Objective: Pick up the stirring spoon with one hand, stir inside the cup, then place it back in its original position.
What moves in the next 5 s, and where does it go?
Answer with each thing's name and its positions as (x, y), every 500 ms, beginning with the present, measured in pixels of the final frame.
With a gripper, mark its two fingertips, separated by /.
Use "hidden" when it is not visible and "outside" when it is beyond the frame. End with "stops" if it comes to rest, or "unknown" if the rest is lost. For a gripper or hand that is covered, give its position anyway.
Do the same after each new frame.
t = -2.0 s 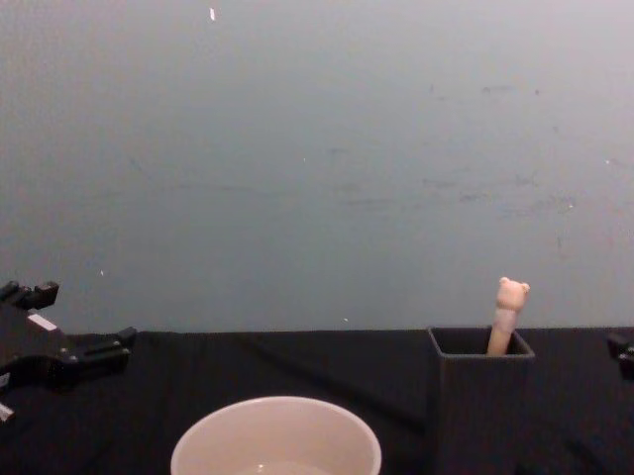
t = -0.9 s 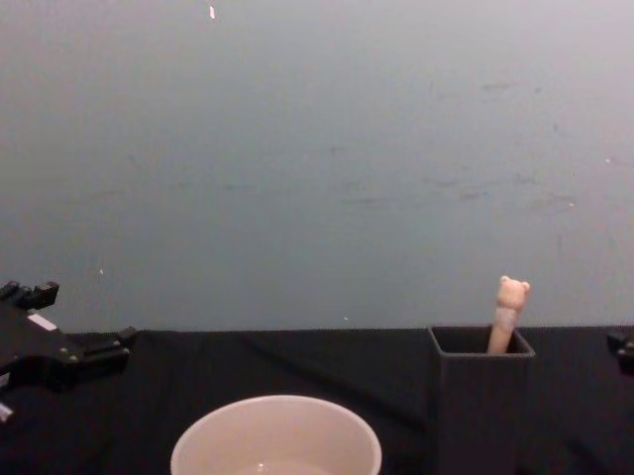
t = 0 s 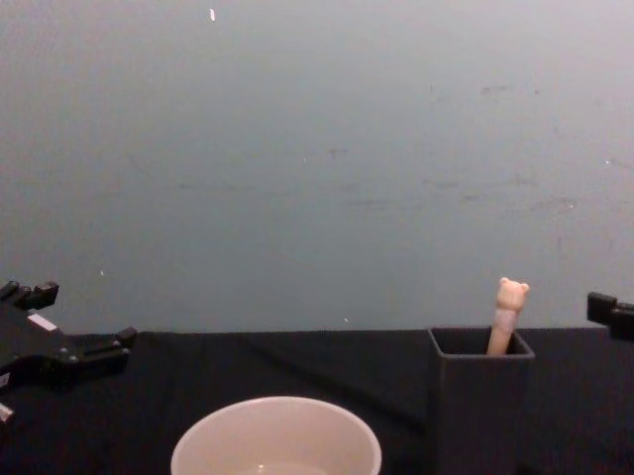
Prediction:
robot's right gripper: (595, 306)/outside (539, 316)/(601, 287) (508, 322)/(567, 295) (489, 319)/(546, 294) (478, 318)/(535, 295) (478, 318)/(535, 296) (483, 315)/(529, 297) (498, 309)/(517, 302) (503, 308)/(516, 303) (503, 308)/(516, 303) (497, 307)/(510, 303)

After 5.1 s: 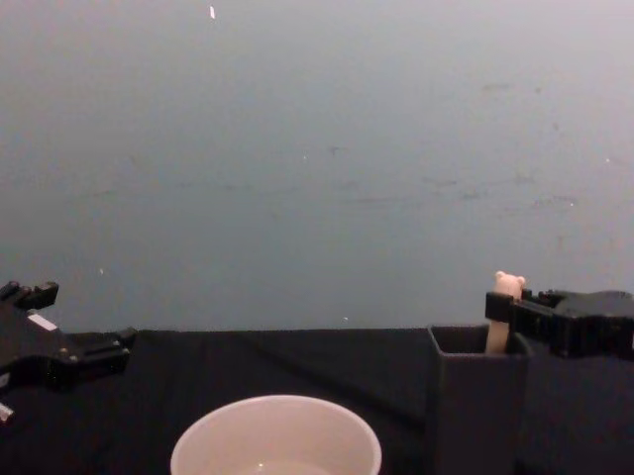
metal spoon with bear-shaped handle: (488, 384) (486, 348) (490, 290) (478, 221) (422, 222) (353, 309) (317, 369) (286, 405) (257, 407) (291, 401) (330, 396)
robot's right gripper: (495, 304)/(508, 300) (499, 265)/(512, 263) (513, 202)/(525, 203) (511, 122)/(523, 126) (445, 123)/(457, 128) (363, 206)/(375, 207) (324, 276)/(337, 273) (287, 314)/(301, 308) (254, 318)/(269, 312) (279, 298)/(293, 293) (326, 310)/(340, 303)

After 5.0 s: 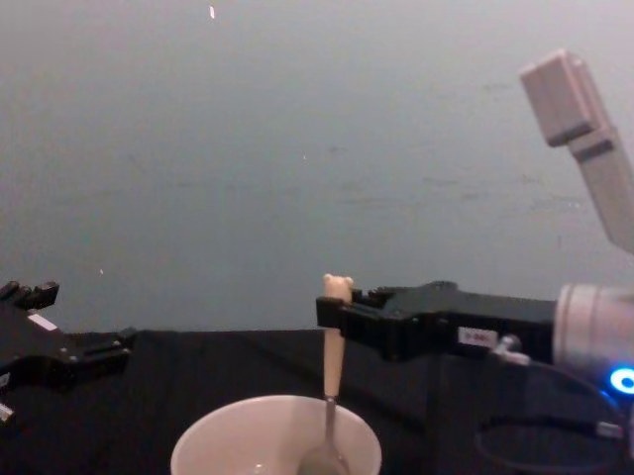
metal spoon with bear-shaped handle: (330, 396) (309, 417) (251, 420) (273, 390) (324, 385) (323, 413) (275, 429) (263, 399) (310, 388) (318, 412) (282, 435)
robot's right gripper: (326, 310)/(340, 303) (309, 343)/(322, 333) (246, 327)/(261, 318) (271, 302)/(285, 296) (323, 301)/(336, 295) (327, 324)/(340, 317) (269, 340)/(284, 332) (255, 308)/(270, 301) (306, 296)/(320, 290) (333, 327)/(346, 319) (280, 353)/(294, 343)

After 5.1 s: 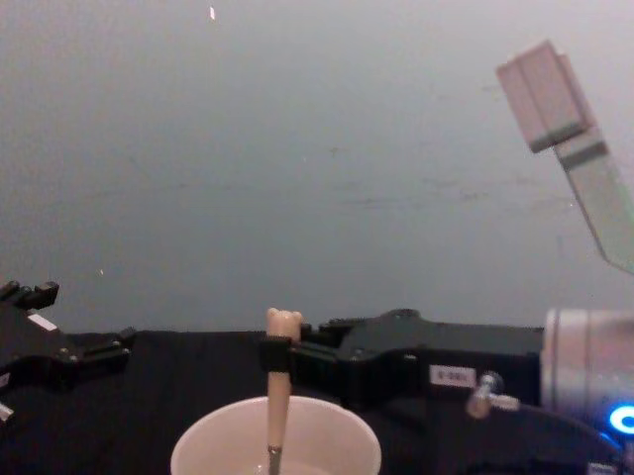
metal spoon with bear-shaped handle: (274, 439) (280, 409) (301, 402) (319, 386) (332, 330) (358, 271) (414, 216) (492, 204) (513, 244) (499, 310) (488, 367)
robot's right gripper: (272, 351)/(286, 341) (277, 323)/(291, 316) (318, 322)/(332, 314) (318, 302)/(332, 295) (326, 271)/(340, 265) (367, 166)/(382, 165) (435, 122)/(448, 124) (525, 110)/(538, 113) (533, 154)/(546, 154) (505, 227)/(518, 224) (489, 286)/(502, 282)

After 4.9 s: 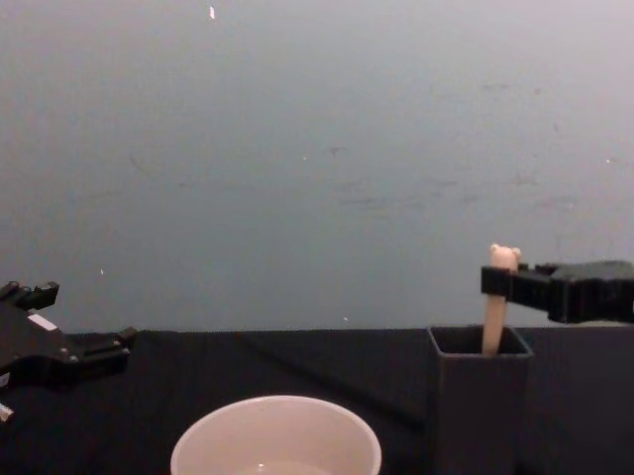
metal spoon with bear-shaped handle: (488, 362) (485, 385) (488, 390) stops
robot's right gripper: (492, 278)/(504, 275) (487, 305)/(500, 302) (492, 312)/(504, 309) (492, 311)/(505, 308) (485, 312)/(507, 306) (470, 316)/(520, 303) (478, 267)/(541, 259) (540, 234)/(612, 231) (543, 354)/(619, 340) (548, 362)/(625, 347) (547, 360)/(624, 346)

